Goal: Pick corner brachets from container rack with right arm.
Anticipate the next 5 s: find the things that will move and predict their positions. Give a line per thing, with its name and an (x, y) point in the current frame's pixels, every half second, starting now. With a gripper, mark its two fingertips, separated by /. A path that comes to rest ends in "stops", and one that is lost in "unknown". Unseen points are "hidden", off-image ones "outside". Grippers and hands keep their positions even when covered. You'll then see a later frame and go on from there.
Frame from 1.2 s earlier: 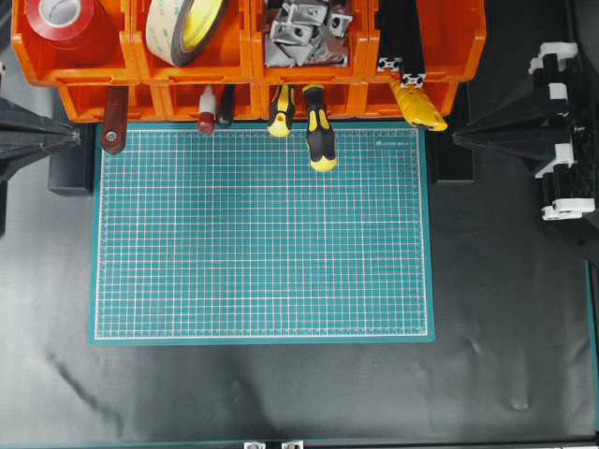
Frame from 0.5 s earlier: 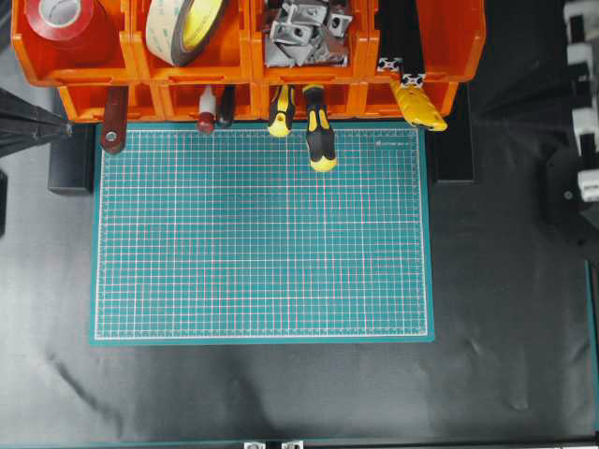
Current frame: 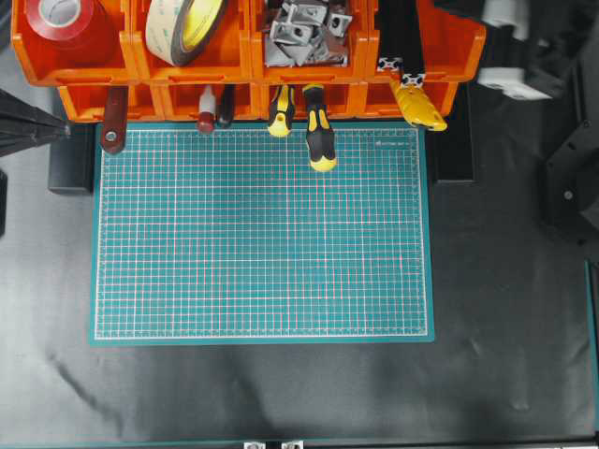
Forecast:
triangular metal corner bracket: (308, 14) (308, 14) (305, 14) (301, 13) (310, 23) (335, 48) (360, 72) (375, 200) hidden hidden hidden
metal corner bracket: (287, 13) (287, 13) (287, 13) (287, 13) (297, 27) (322, 60) (346, 93) (366, 224) hidden hidden hidden
left gripper: (70, 128)/(70, 134) (70, 128)/(70, 134) (68, 127)/(68, 133) (67, 126)/(67, 132) (63, 127)/(63, 133) (58, 132)/(58, 138) (53, 137)/(53, 144) (49, 139)/(49, 146) (42, 136)/(42, 142) (37, 133)/(37, 140) (36, 133)/(36, 139)
right gripper: (433, 0)/(434, 6) (337, 3)/(342, 37) (319, 2)/(319, 31) (301, 1)/(296, 24) (301, 9)/(294, 33) (327, 30)/(322, 63) (352, 51)/(350, 94) (362, 184)/(369, 224) (313, 261)/(325, 292) (266, 267)/(280, 295) (250, 250)/(268, 291)

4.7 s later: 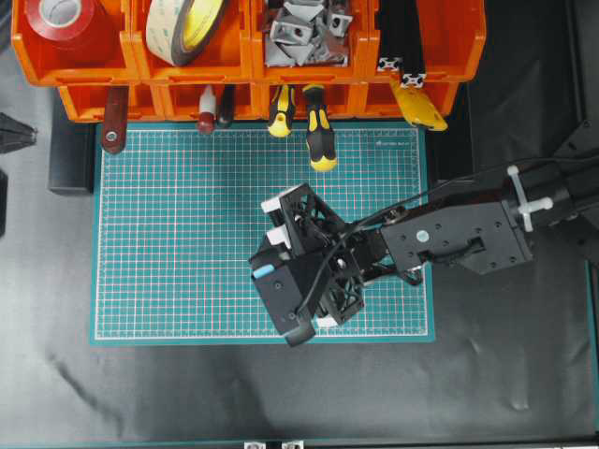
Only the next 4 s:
left gripper: (36, 133)/(36, 139) (36, 133)/(36, 139) (27, 130)/(27, 137) (14, 128)/(14, 134) outside outside outside outside outside
right gripper: (250, 260)/(265, 288) (250, 243)/(270, 293) (275, 241)/(297, 299) (370, 202)/(389, 265) (455, 156)/(471, 221) (510, 125)/(521, 188) (532, 111)/(541, 173) (534, 109)/(542, 170) (535, 106)/(543, 167)

